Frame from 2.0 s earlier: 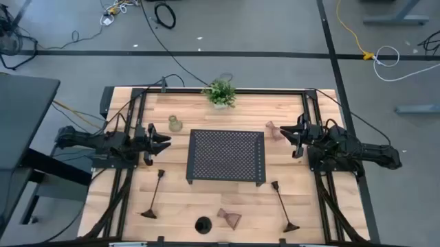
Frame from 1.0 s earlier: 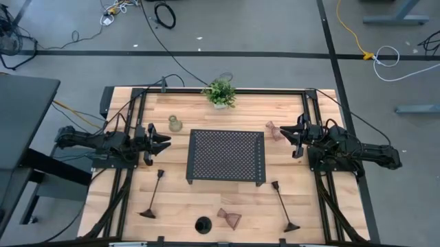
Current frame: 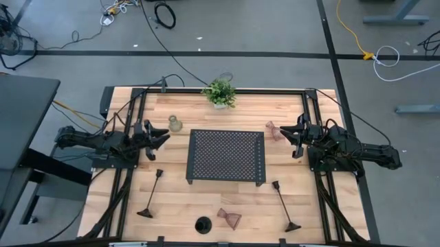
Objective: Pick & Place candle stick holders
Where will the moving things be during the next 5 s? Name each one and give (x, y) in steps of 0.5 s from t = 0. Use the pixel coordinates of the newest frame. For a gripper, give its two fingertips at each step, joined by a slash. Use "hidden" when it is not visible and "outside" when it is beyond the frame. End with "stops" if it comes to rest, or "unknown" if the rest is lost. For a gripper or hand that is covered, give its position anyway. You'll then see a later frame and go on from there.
robot's left gripper: (170, 130)/(171, 135) (168, 126)/(169, 130) (164, 120)/(168, 123) (162, 117)/(170, 123) (165, 122)/(173, 128) (167, 122)/(175, 128) (168, 119)/(176, 125) (169, 118)/(177, 123) (172, 118)/(180, 123) (176, 119)/(180, 122) (177, 120)/(180, 122)

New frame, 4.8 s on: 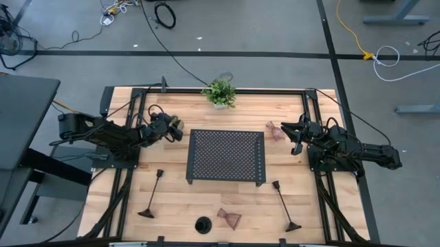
green glass candle holder: (177, 123) (177, 123) (177, 120) (182, 116) (192, 124) (200, 136) (202, 139) (203, 138) (205, 136) (203, 137) (202, 138)
robot's left gripper: (176, 119)/(180, 122) (177, 119)/(181, 122) (177, 117)/(180, 120) (184, 103)/(187, 107) (195, 121)/(196, 127) (205, 131)/(205, 137) (208, 133)/(209, 138) (207, 129)/(208, 134) (208, 131)/(209, 136) (206, 132)/(208, 139) (204, 132)/(206, 141)

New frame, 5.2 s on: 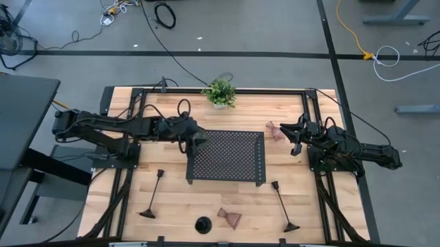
robot's left gripper: (205, 130)/(207, 139) (210, 127)/(212, 136) (197, 112)/(200, 122) (183, 106)/(186, 117) (184, 108)/(187, 118) (183, 110)/(186, 121) stops
robot's right gripper: (279, 127)/(280, 124) (279, 127)/(280, 124) (278, 125)/(280, 122) (278, 128)/(283, 122) (278, 123)/(286, 117) (275, 124)/(282, 118) (273, 127)/(280, 121) (271, 128)/(278, 122) (268, 133)/(275, 127) stops

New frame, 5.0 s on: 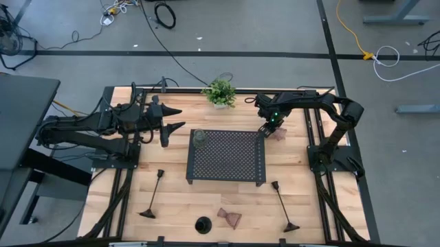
pink glass candle holder: (276, 131) (277, 130) (279, 124) (278, 110) (265, 102) (255, 105) (248, 113) (242, 123) (235, 129) (228, 134) (227, 137)
robot's right gripper: (270, 131)/(273, 128) (272, 130)/(274, 127) (273, 122)/(276, 119) (272, 108)/(274, 106) (260, 99)/(263, 96) (250, 99)/(251, 95) (244, 112)/(244, 107) (242, 123)/(242, 117) (232, 130)/(232, 125) (224, 134)/(225, 129) (223, 135)/(224, 131)

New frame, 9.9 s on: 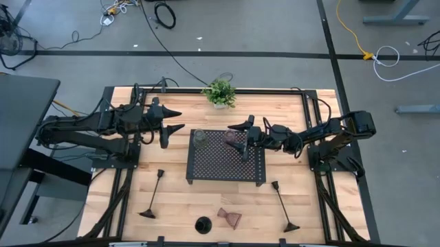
robot's right gripper: (225, 141)/(228, 127) (230, 143)/(232, 128) (231, 162)/(231, 145) (236, 188)/(233, 170) (241, 211)/(236, 193) (232, 242)/(227, 223) outside/(223, 231) (224, 235)/(226, 222) (224, 234)/(227, 223) (224, 228)/(227, 217) (224, 227)/(228, 217)

